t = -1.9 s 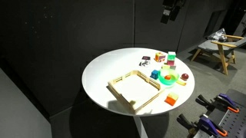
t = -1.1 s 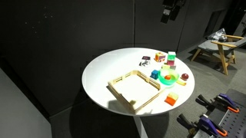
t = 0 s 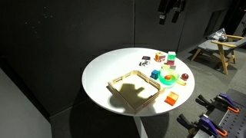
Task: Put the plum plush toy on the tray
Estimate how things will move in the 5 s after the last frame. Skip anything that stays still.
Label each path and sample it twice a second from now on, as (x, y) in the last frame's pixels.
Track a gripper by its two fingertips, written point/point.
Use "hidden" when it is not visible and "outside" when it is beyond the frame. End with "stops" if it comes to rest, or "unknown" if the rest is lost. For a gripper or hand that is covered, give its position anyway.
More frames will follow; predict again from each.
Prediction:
gripper: (174, 23)/(163, 25) (177, 24)/(165, 26) (178, 26)/(165, 28) (177, 29)/(165, 31) (181, 31)/(168, 33) (187, 29)/(173, 30) (192, 30)/(178, 30) (193, 31)/(179, 31) (193, 31)/(179, 32) (198, 33)/(184, 34) (203, 37)/(189, 38)

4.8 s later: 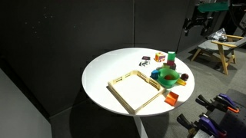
gripper: (202, 36)/(187, 36) (204, 41)/(190, 42) (205, 49)/(192, 50) (202, 53)/(190, 54) (201, 54)/(189, 56) (201, 55)/(189, 56) (200, 59)/(188, 60) (200, 64)/(189, 65) (199, 67)/(188, 69) (197, 69)/(187, 71) (195, 71)/(185, 73)

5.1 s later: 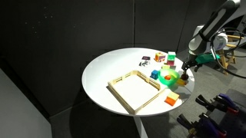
dark red plum toy: (185, 77) (185, 77) (185, 77) (185, 77) (186, 76) (189, 75) (190, 73) (189, 70) (187, 69) (185, 69) (182, 71)
gripper: (195, 72)/(185, 74) (194, 72)/(184, 75) (193, 73)/(183, 75) (192, 74)/(183, 76) (192, 75)/(183, 77) (192, 75)/(185, 76) (193, 74)/(187, 75) (192, 70)/(186, 72) (190, 68)/(184, 69) (187, 68)/(183, 71) (183, 69)/(180, 73)

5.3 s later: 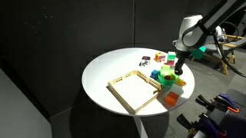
dark red plum toy: (179, 72) (178, 72) (178, 72) (177, 72) (173, 72) (169, 72) (165, 72) (161, 74) (156, 76) (152, 77) (148, 78)
gripper: (180, 70)/(177, 74) (179, 71)/(176, 74) (179, 71)/(176, 74) (178, 71)/(176, 74) (174, 70)/(172, 74) (168, 70)/(168, 74) (165, 70)/(165, 74) (161, 72)/(162, 76) (156, 73)/(157, 78) (150, 74)/(151, 78) (148, 76)/(149, 80)

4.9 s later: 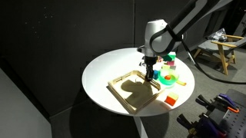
dark red plum toy: (148, 78) (148, 79) (148, 79) (146, 80) (144, 81) (142, 82) (140, 83) (140, 84) (139, 84) stops
gripper: (148, 75)/(149, 80) (148, 76)/(149, 81) (148, 76)/(149, 81) (147, 77)/(148, 82) (145, 79)/(146, 84) (142, 79)/(143, 84) (140, 80)/(141, 84) (140, 80)/(141, 85) (139, 79)/(141, 86) (139, 78)/(141, 86) (139, 76)/(140, 84)

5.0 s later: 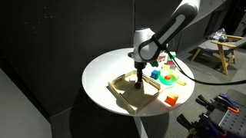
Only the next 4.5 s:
gripper: (139, 76)/(140, 84) (142, 74)/(141, 82) (147, 74)/(144, 81) (154, 72)/(151, 79) (162, 69)/(157, 76) (168, 67)/(162, 74) (173, 67)/(167, 73) (179, 66)/(174, 72) (183, 64)/(178, 70) (183, 64)/(178, 71)

